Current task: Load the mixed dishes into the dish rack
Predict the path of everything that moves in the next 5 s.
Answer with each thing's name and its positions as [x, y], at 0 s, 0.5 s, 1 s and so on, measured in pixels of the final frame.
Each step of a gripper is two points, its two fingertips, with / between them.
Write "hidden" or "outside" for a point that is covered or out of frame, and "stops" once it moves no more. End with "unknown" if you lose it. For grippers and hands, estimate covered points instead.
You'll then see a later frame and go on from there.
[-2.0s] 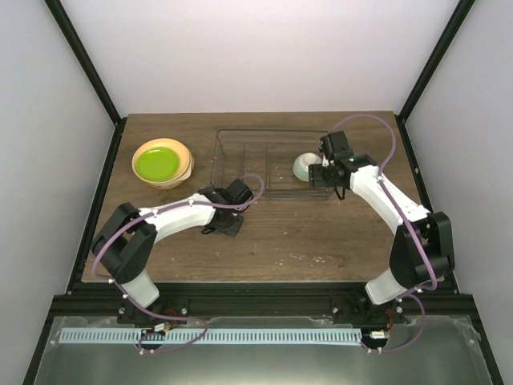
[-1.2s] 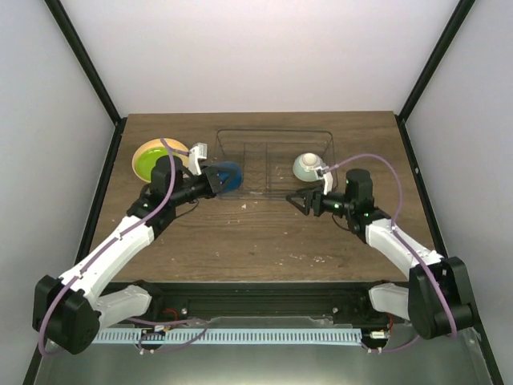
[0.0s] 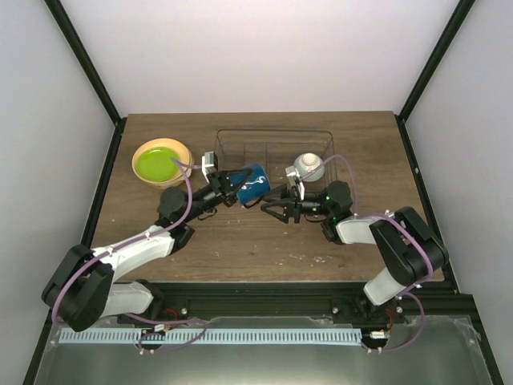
blue mug: [252, 183] [254, 186] [255, 186] [254, 187] [254, 185] [264, 171] [271, 153] [279, 163] [285, 173] [286, 176] [285, 177]
robot's left gripper: [254, 172]/[253, 171] [257, 174]/[257, 173] [257, 174]/[256, 173] [257, 175]/[257, 174] [254, 181]/[252, 176] [234, 186]/[235, 180] [211, 186]/[220, 181] [206, 193]/[217, 188] [205, 194]/[216, 189] [205, 195]/[217, 190] [200, 190]/[215, 184]
robot's right gripper: [261, 207]/[260, 197] [259, 205]/[258, 196] [258, 203]/[258, 198] [258, 201]/[258, 199] [258, 199]/[259, 198] [270, 186]/[271, 185] [281, 161]/[283, 160] [291, 176]/[293, 174] [299, 182]/[301, 181] [301, 183]/[305, 181] [301, 183]/[309, 178]

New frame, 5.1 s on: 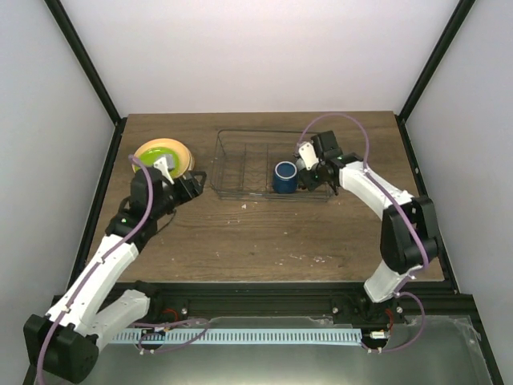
green plate: [157, 164] [157, 164] [157, 164] [158, 164] [158, 164] [160, 164] [163, 164] [164, 164] [161, 164] [178, 164] [198, 168]
robot's left gripper: [190, 182]/[206, 174] [138, 169]/[155, 157] [133, 157]/[153, 150] [132, 159]/[153, 155] [134, 163]/[154, 160] [142, 164]/[151, 162] [148, 162]/[149, 162] [145, 172]/[145, 172] [142, 174]/[142, 174] [150, 168]/[150, 168] [167, 162]/[167, 162]
robot's right gripper: [302, 179]/[311, 173] [288, 177]/[299, 170] [289, 183]/[303, 176] [288, 189]/[310, 179] [290, 190]/[312, 180] [291, 191]/[314, 181] [293, 192]/[316, 182] [289, 195]/[311, 185] [277, 194]/[297, 185] [262, 190]/[281, 181] [247, 179]/[262, 172]

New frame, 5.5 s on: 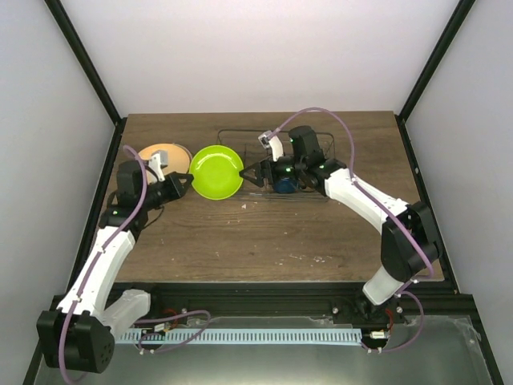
green plate: [216, 172] [228, 179] [236, 176] [249, 157] [255, 148] stops
robot's left gripper: [192, 177]/[192, 177] [208, 185]/[208, 185] [209, 185]/[210, 185] [203, 187]/[213, 184] [200, 190]/[212, 187] [203, 190]/[215, 187] [203, 190]/[214, 187] [202, 189]/[213, 186] [163, 159]/[176, 151] [124, 166]/[140, 158] [126, 177]/[141, 170]
robot's right gripper: [240, 174]/[254, 166] [235, 174]/[244, 168] [238, 171]/[239, 170] [250, 146]/[251, 144] [257, 137]/[258, 135] [257, 140]/[257, 138] [255, 143]/[255, 141] [253, 146]/[254, 137] [254, 131]/[259, 120] [259, 178]/[277, 159] [269, 183]/[292, 164]

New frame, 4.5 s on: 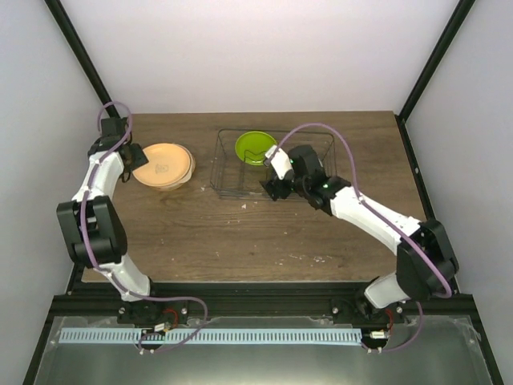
orange plate: [161, 165] [162, 165] [166, 160] [172, 156] [195, 159] [201, 168] [208, 172] [216, 162] [231, 147] [248, 142] [253, 151]
robot's left gripper: [123, 167]/[139, 159] [128, 177]/[141, 171] [138, 167]/[138, 167] [142, 162]/[142, 162] [167, 168]/[167, 168] [169, 172]/[169, 172] [180, 174]/[180, 174] [175, 175]/[186, 173] [164, 179]/[185, 175] stops
robot's right gripper: [260, 182]/[279, 163] [269, 184]/[292, 165] [270, 187]/[294, 168] [255, 188]/[276, 172] [235, 168]/[253, 156] [227, 173]/[246, 165] [224, 169]/[227, 167] [228, 157]/[231, 155] [250, 142]/[252, 138] [259, 133]/[260, 129] [260, 143]/[261, 139]

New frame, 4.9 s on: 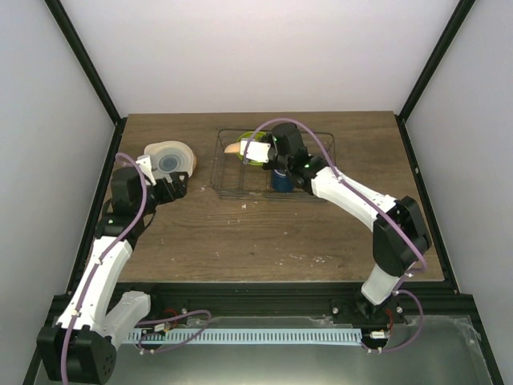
robot's left gripper: [163, 180]/[188, 174] [163, 179]/[188, 173] [164, 179]/[188, 173] [164, 179]/[189, 173] [165, 180]/[189, 173] [166, 179]/[190, 172] [166, 171]/[190, 164] [163, 158]/[187, 149] [141, 161]/[164, 147] [136, 165]/[159, 152] [133, 165]/[155, 152]
robot's right gripper: [261, 142]/[261, 138] [260, 146]/[261, 142] [261, 144]/[262, 140] [265, 140]/[266, 136] [264, 144]/[265, 140] [261, 148]/[263, 139] [262, 144]/[267, 129] [267, 151]/[274, 134] [271, 159]/[284, 144] [261, 192]/[282, 170] [259, 181]/[281, 162]

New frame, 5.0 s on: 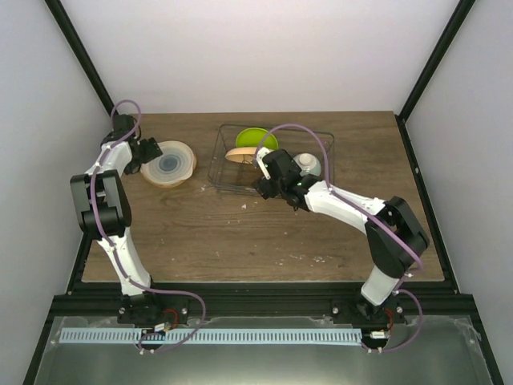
robot's left gripper: [133, 165]/[155, 152] [132, 166]/[154, 153] [134, 167]/[155, 153] [135, 166]/[156, 153] [136, 166]/[157, 153] [136, 161]/[157, 148] [136, 170]/[155, 160] [140, 172]/[154, 167] [138, 169]/[154, 164] [144, 171]/[159, 166] [143, 171]/[159, 166]
robot's right gripper: [259, 181]/[281, 162] [265, 179]/[288, 162] [268, 176]/[292, 161] [276, 176]/[301, 161] [291, 178]/[317, 165] [296, 185]/[323, 171] [294, 186]/[323, 174] [295, 193]/[324, 181] [295, 196]/[324, 184] stops

